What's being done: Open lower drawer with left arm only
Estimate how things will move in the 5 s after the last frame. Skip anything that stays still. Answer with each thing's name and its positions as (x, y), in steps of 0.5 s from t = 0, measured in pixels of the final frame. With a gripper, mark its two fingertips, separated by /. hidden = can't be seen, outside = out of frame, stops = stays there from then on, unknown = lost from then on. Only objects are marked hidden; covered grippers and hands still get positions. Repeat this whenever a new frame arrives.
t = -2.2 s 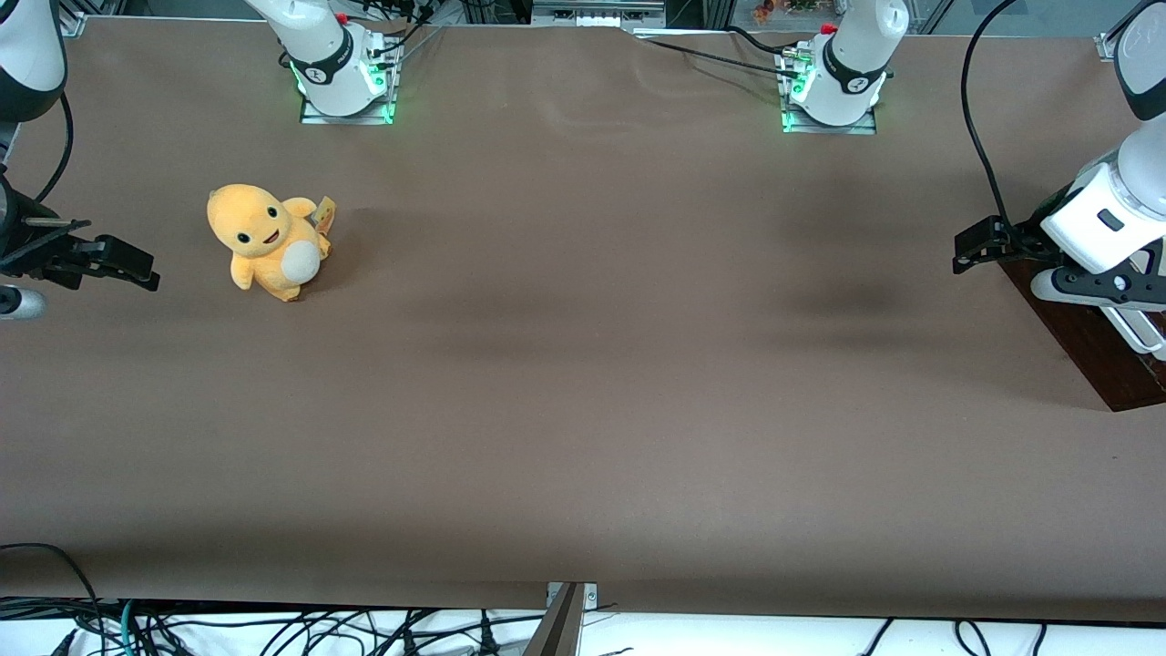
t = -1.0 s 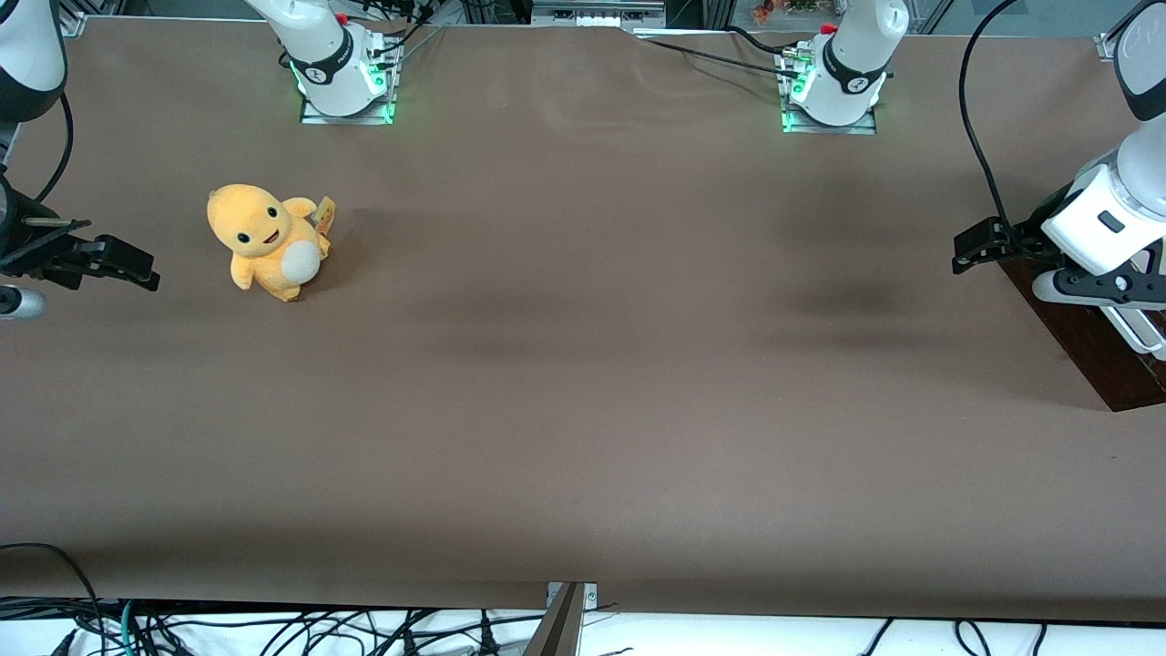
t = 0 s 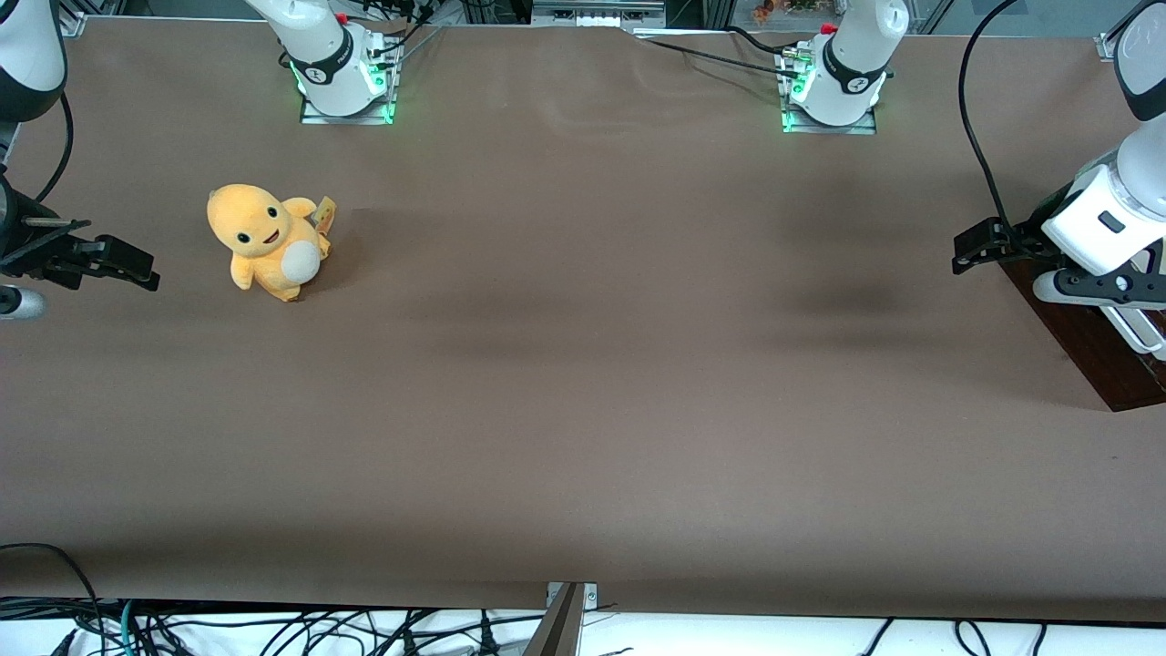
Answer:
gripper: (956, 266)/(1026, 272) (955, 268)/(1024, 273) (926, 291)/(987, 285) (944, 309)/(1006, 293) (987, 308)/(1047, 295) (1029, 303)/(1088, 296) (1057, 302)/(1112, 298) (1089, 298)/(1126, 297) (1107, 299)/(1121, 297) (1105, 300)/(1120, 299) (1094, 307)/(1108, 306)

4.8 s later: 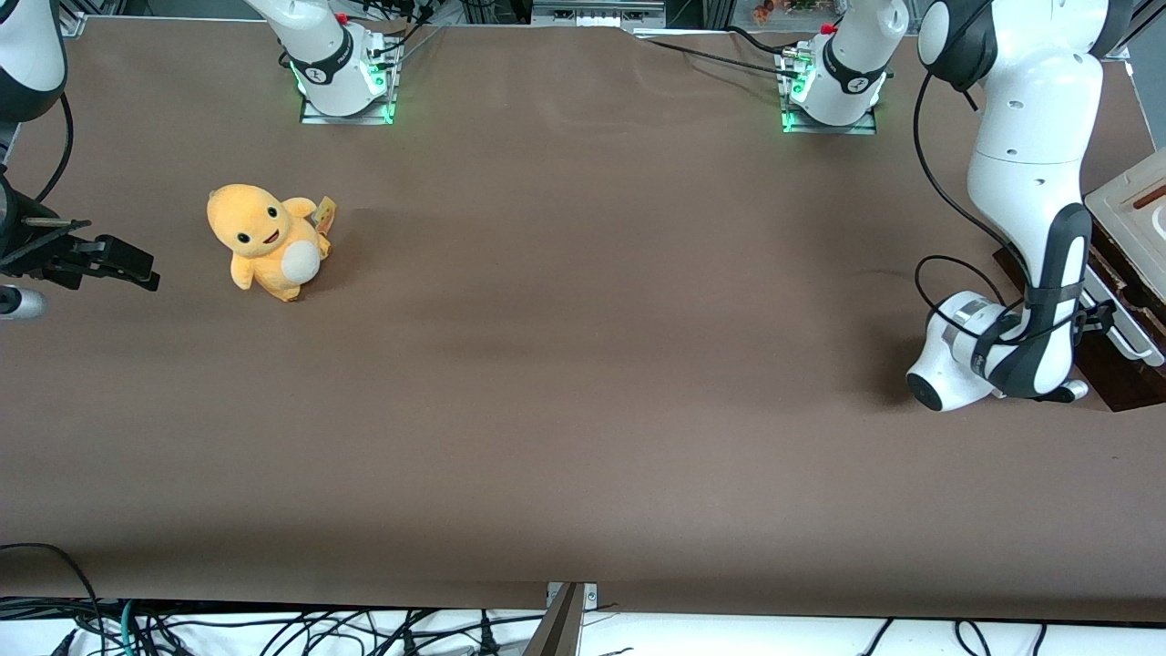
dark wooden drawer with white handle: (1131, 302) (1119, 306) (1106, 311) (1102, 312) stops
gripper: (1098, 304)/(1113, 303) (1087, 311)/(1100, 310) (1074, 317)/(1083, 317) (1069, 317)/(1077, 317) (1064, 317)/(1074, 317) (1037, 324)/(1064, 323) (1000, 337)/(1053, 334) (917, 345)/(971, 336) (873, 356)/(929, 341) (846, 369)/(903, 352) (876, 386)/(935, 369)

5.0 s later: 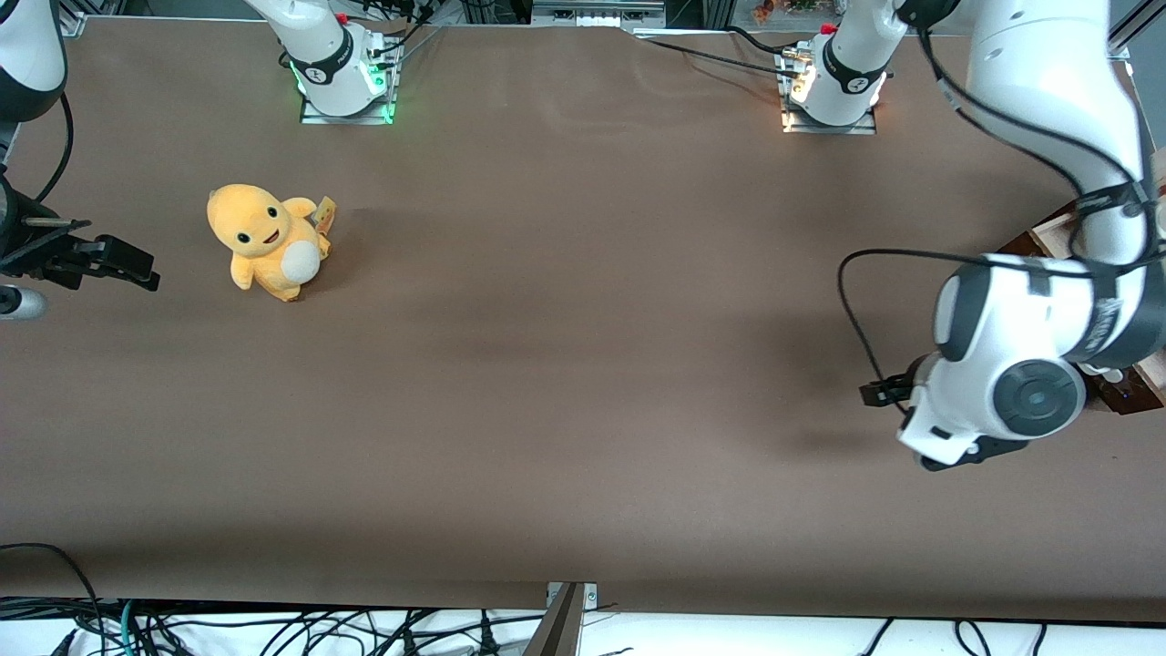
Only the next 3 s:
gripper: (874, 386)/(933, 369) (929, 365)/(991, 360) (971, 344)/(1035, 345) (1014, 319)/(1084, 319) (1017, 280)/(1094, 284) (1001, 251)/(1078, 257) (984, 246)/(1059, 254)

